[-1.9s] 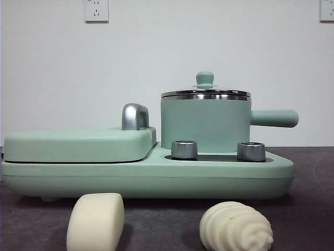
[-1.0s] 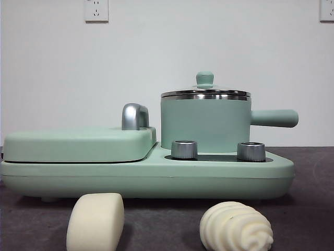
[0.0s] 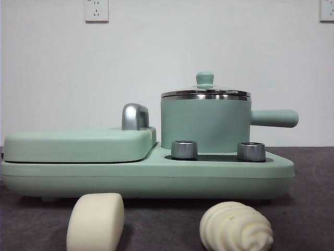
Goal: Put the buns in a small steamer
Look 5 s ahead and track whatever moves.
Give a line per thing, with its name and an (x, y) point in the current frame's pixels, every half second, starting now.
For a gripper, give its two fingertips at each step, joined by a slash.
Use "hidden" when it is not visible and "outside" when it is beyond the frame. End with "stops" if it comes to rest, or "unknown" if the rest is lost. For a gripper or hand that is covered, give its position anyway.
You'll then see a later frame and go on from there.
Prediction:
glass pot lid with green knob: (206, 87) (206, 87) (206, 87) (206, 87) (206, 87) (206, 87) (206, 87) (206, 87) (206, 87) (200, 80) (172, 74)
left gripper: outside outside (23, 4)/(19, 7) (46, 3)/(38, 7) (95, 11)/(82, 19) (164, 34)/(148, 43) (207, 58)/(190, 65) (217, 74)/(201, 78) (215, 79)/(206, 82) (208, 68)/(200, 72) (181, 60)/(172, 64)
right gripper: outside outside outside (295, 10)/(314, 9) (293, 5)/(316, 10) stops

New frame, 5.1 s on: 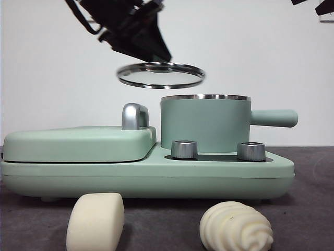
glass pot lid with green knob: (161, 73) (136, 69) (117, 57) (85, 54) (84, 53) stops
smooth white bun: (95, 224) (95, 224) (95, 224) (95, 224) (96, 224) (97, 224) (114, 215) (200, 29) (217, 38) (207, 64) hidden
left gripper: (171, 59)/(161, 62) (147, 55)/(137, 57) (128, 42)/(118, 45) (98, 39)/(88, 42) (97, 37)/(86, 41) stops
right gripper: (292, 3)/(317, 12) (258, 18)/(277, 31) (195, 62)/(212, 70) (119, 128)/(150, 121) (81, 211)/(117, 192) (63, 237)/(112, 214) (104, 223)/(134, 201) (186, 14)/(225, 19) (205, 28)/(233, 30) (195, 68)/(217, 68) (189, 107)/(205, 107)

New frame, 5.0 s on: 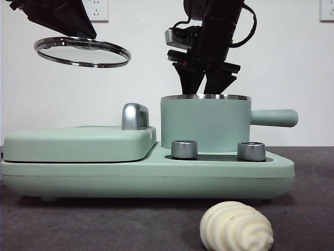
swirled white bun: (236, 229) (236, 229) (236, 229) (236, 229) (236, 229) (238, 226) (255, 201) (297, 49) (241, 29) (219, 76) hidden
right gripper: (188, 109)/(204, 109) (176, 70)/(203, 73) (175, 23)/(204, 32) (206, 57)/(236, 66) (226, 133)/(250, 134) (226, 198)/(250, 186) (249, 195)/(275, 180) (293, 43)/(323, 33) (233, 25)/(258, 24) (213, 79)/(231, 75) (209, 110)/(222, 109)

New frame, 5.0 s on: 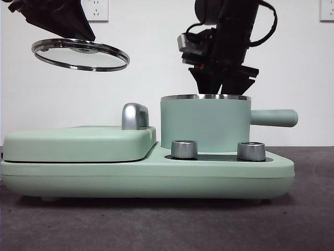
glass pot lid with green knob: (81, 54) (81, 54) (78, 58) (79, 57) (83, 55) (106, 44) (147, 31) (183, 51) (201, 71) (204, 82) (204, 84)
left gripper: (94, 39)/(84, 42) (94, 39)/(84, 42) (93, 42)/(82, 45) (93, 42)/(83, 45) (97, 40)/(87, 42) (118, 26)/(107, 29) (155, 12)/(143, 18) (190, 35)/(180, 41) (208, 58)/(198, 63) (211, 72)/(202, 77) (211, 74)/(201, 79)
right gripper: (210, 111)/(222, 110) (196, 88)/(220, 90) outside outside (272, 3)/(277, 5) outside outside outside outside outside outside

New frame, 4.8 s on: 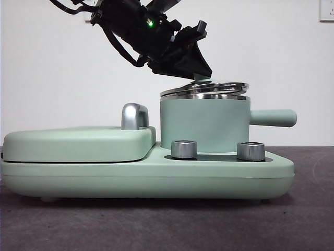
left gripper: (211, 74)/(201, 79) (211, 74)/(201, 79) (213, 79)/(204, 82) (215, 79)/(206, 83) (215, 79)/(206, 83) (214, 79)/(205, 83) (214, 79)/(204, 83) (213, 79)/(204, 83) (217, 77)/(202, 81) (212, 53)/(188, 63) (178, 21)/(155, 43)

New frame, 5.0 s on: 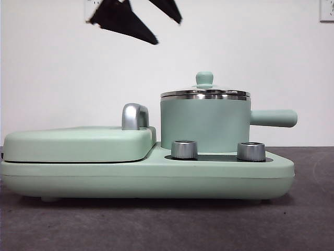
left gripper: (181, 21)/(157, 43) (119, 19)/(95, 45) (66, 16)/(46, 41) (46, 16)/(41, 24) (41, 19)/(39, 24) outside outside outside outside outside outside
right gripper: outside outside (203, 20)/(224, 42) (192, 10)/(198, 20) (188, 3)/(193, 9) (188, 2)/(192, 8) (188, 2)/(192, 8) (188, 2)/(192, 8) (188, 2)/(192, 8) (246, 5)/(250, 11) outside

